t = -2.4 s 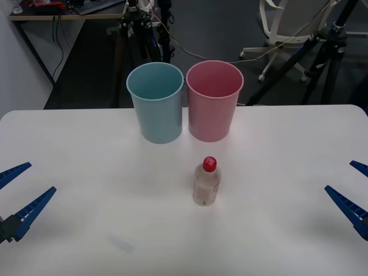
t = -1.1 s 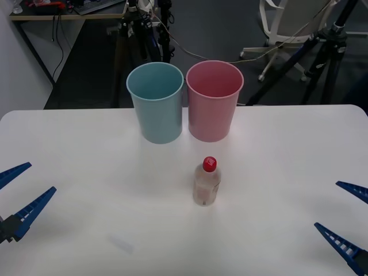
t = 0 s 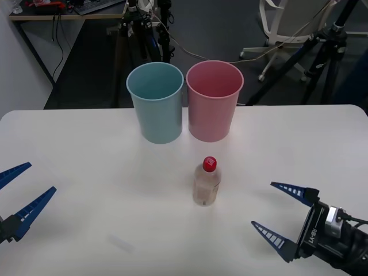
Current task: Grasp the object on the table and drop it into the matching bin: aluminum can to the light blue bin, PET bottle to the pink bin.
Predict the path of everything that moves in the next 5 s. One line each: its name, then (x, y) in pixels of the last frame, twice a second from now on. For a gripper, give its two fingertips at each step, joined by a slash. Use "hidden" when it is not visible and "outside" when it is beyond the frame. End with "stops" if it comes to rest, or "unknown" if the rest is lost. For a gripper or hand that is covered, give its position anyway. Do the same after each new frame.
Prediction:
clear plastic bottle with red cap: (207, 182) (207, 182) (207, 182) (207, 182) (207, 182) (207, 182) (208, 180) (222, 183) (253, 183) (288, 170) (307, 155)
robot's right gripper: (256, 222)/(274, 187) (225, 213)/(243, 180) (208, 206)/(226, 175) (193, 201)/(212, 171) (185, 191)/(206, 163) (189, 184)/(203, 166) (196, 178)/(201, 172) (209, 182)/(214, 175) (239, 182)/(245, 175) (279, 165)/(287, 161) (294, 150)/(302, 146)

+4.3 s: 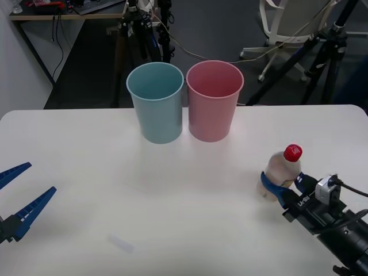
clear plastic bottle with red cap: (279, 174) (304, 162) (309, 138) (311, 112) (292, 83) (270, 55) (235, 33) (225, 28) (220, 30) (218, 39) (215, 73)
robot's right gripper: (266, 170)/(273, 165) (291, 158)/(299, 154) (295, 134)/(303, 129) (291, 113)/(299, 107) (290, 89)/(298, 83) (251, 57)/(258, 52) (223, 31)/(230, 28) (214, 25)/(221, 23) (210, 27)/(217, 25) (209, 30)/(216, 27) (200, 34)/(227, 23)

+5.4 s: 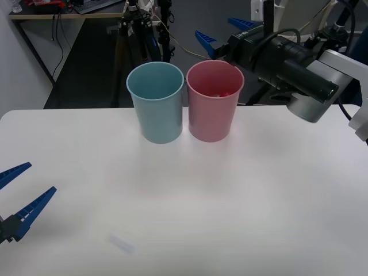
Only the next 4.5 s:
robot's right gripper: (199, 34)/(228, 23) (200, 33)/(230, 22) (203, 32)/(233, 20) (215, 34)/(245, 21) (237, 48)/(268, 31) (267, 57)/(300, 40) (274, 88)/(303, 75) (282, 128)/(307, 111) (287, 157)/(314, 140) (286, 167)/(314, 151)

